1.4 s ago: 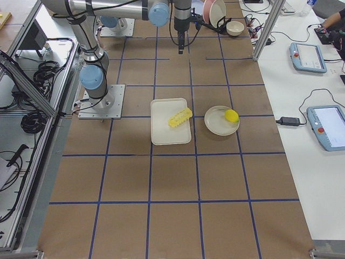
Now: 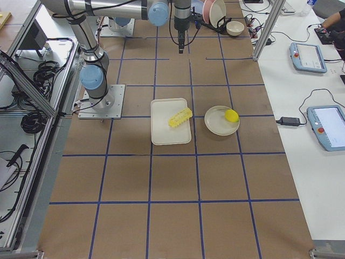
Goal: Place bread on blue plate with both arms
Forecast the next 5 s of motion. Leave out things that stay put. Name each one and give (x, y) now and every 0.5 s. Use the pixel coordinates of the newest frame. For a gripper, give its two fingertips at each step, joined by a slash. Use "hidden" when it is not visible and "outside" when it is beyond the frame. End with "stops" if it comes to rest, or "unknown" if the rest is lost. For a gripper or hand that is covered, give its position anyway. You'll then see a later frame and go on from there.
yellow bread: (180, 117) (180, 117) (180, 117) (180, 117) (180, 117) (180, 117) (180, 117) (180, 118) (177, 115) (173, 103) (170, 86)
blue plate: (195, 8) (195, 8) (195, 8) (195, 8) (195, 7) (195, 3) (190, 4) (184, 12) (184, 30) (186, 41) (188, 50)
left gripper: (181, 53)/(181, 51) (181, 54)/(181, 52) (181, 54)/(181, 52) (183, 74)/(184, 71) (186, 91)/(188, 88) (190, 109)/(193, 105) (191, 118)/(193, 112) (191, 120)/(191, 115) (188, 116)/(187, 112) (184, 103)/(183, 99) (180, 86)/(180, 82)
right gripper: outside outside outside outside outside outside outside (188, 8)/(189, 6) (191, 23)/(192, 21) (193, 32)/(194, 30) (196, 37)/(196, 35)

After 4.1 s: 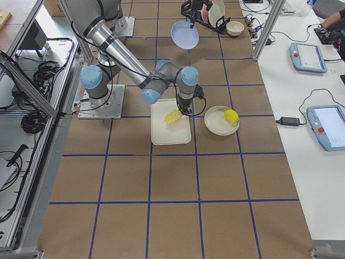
yellow bread: (176, 114) (172, 98) (169, 82) (174, 68) (183, 55) (187, 51) (188, 49) (188, 49) (190, 54) stops
blue plate: (185, 35) (187, 44) (188, 53) stops
left gripper: (187, 114)/(186, 111) (183, 98)/(182, 94) (179, 81)/(178, 78) (183, 68)/(183, 65) (191, 56)/(191, 53) (194, 52)/(194, 49) (195, 50)/(195, 47) (194, 51)/(195, 47) (197, 54)/(198, 50) (194, 59)/(195, 56) (188, 65)/(189, 62)
right gripper: (191, 28)/(192, 26) (194, 33)/(195, 31) (197, 38)/(197, 36) outside outside outside outside outside outside outside outside

